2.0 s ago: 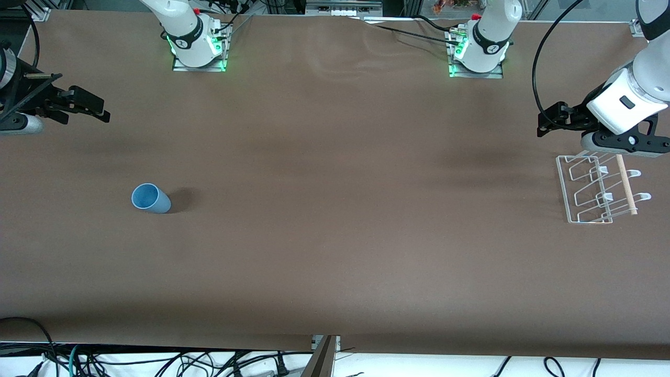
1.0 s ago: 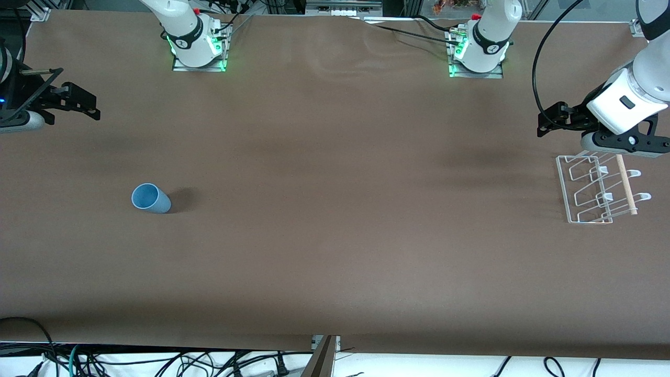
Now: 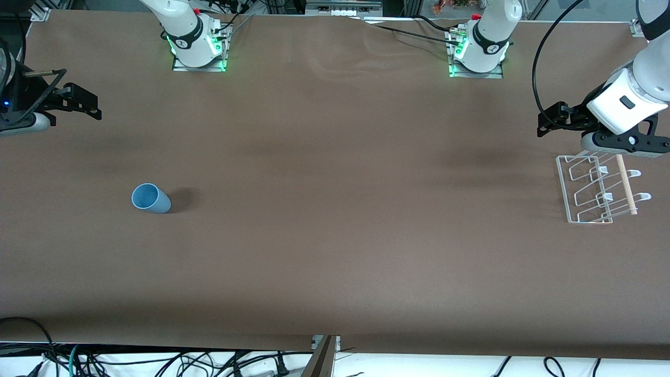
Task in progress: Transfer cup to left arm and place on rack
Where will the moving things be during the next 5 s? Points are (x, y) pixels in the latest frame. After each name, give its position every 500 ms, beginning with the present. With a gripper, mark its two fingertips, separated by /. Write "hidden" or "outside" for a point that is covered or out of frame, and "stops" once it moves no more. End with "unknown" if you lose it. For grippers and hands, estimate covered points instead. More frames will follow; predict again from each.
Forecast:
blue cup: (151, 198) (151, 198) (151, 198) (151, 198) (151, 198) (151, 198) (151, 198) (151, 196) (154, 191) (204, 192) (287, 158)
robot's left gripper: (539, 133)/(580, 138) (539, 133)/(580, 138) (539, 133)/(580, 138) (539, 133)/(580, 138) (539, 133)/(580, 138) (539, 133)/(580, 138) (539, 133)/(580, 138) (539, 133)/(580, 138) (539, 133)/(580, 137) (530, 134)/(570, 140) (506, 132)/(541, 145)
robot's right gripper: (56, 121)/(98, 116) (57, 122)/(99, 116) (67, 129)/(107, 123) (94, 172)/(128, 166) (98, 194)/(130, 187) (112, 207)/(141, 200) (125, 204)/(146, 199) (138, 200)/(139, 200) (141, 194)/(143, 193) (189, 195)/(191, 195) (278, 160)/(279, 161)

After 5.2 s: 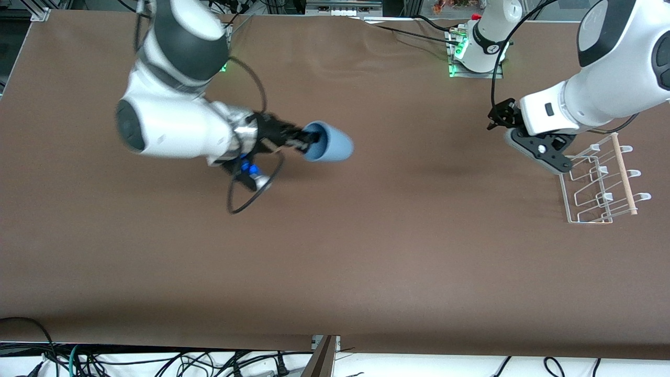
blue cup: (327, 142) (370, 115) (376, 114) (377, 114) (375, 115) (377, 115) (387, 114) (415, 111) (456, 108) (506, 104) (545, 121)
robot's left gripper: (490, 126)/(521, 148) (462, 115)/(480, 149) (424, 108)/(428, 148) (390, 102)/(393, 142) (378, 106)/(381, 138) (379, 107)/(381, 138) (389, 105)/(391, 135) (421, 100)/(421, 129) (461, 89)/(468, 117) (509, 78)/(521, 104) (542, 107)/(558, 128)
robot's right gripper: (317, 136)/(319, 137) (359, 111)/(361, 112) (366, 109)/(367, 110) (366, 110)/(367, 110) (366, 110)/(368, 111) (366, 109)/(370, 111) (350, 103)/(373, 118) (254, 122)/(272, 143) (117, 112)/(136, 127) (82, 121)/(112, 130) (92, 112)/(133, 117)

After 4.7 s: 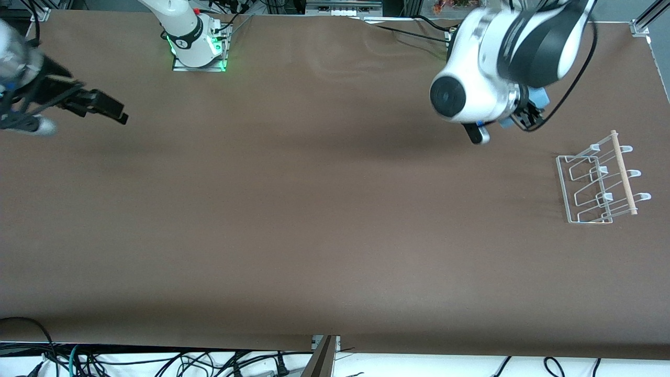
blue cup: (530, 103) (561, 137) (600, 161) (614, 171) (627, 177) (636, 182) (635, 186) (635, 189) (608, 196) (588, 202) (588, 202)
robot's left gripper: (526, 85)/(540, 110) (564, 127)/(582, 147) (599, 150)/(615, 171) (619, 162)/(631, 184) (634, 167)/(646, 189) (641, 173)/(653, 195) (640, 178)/(651, 200) (640, 181)/(649, 203) (635, 179)/(643, 201) (632, 176)/(642, 204) (624, 168)/(648, 193)

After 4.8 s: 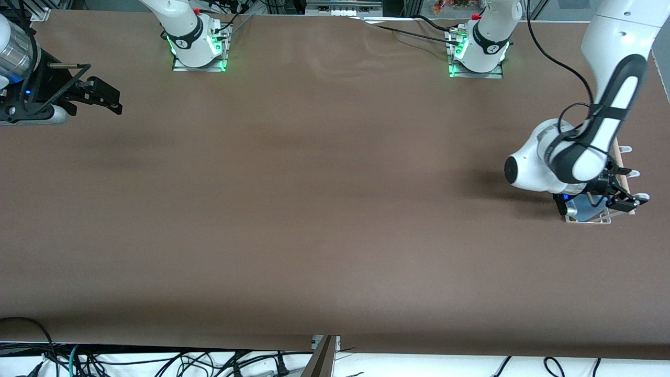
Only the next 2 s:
robot's left gripper: (630, 173)/(646, 200) (606, 161)/(640, 180) (558, 161)/(596, 173) (571, 172)/(615, 183) (556, 155)/(598, 154)

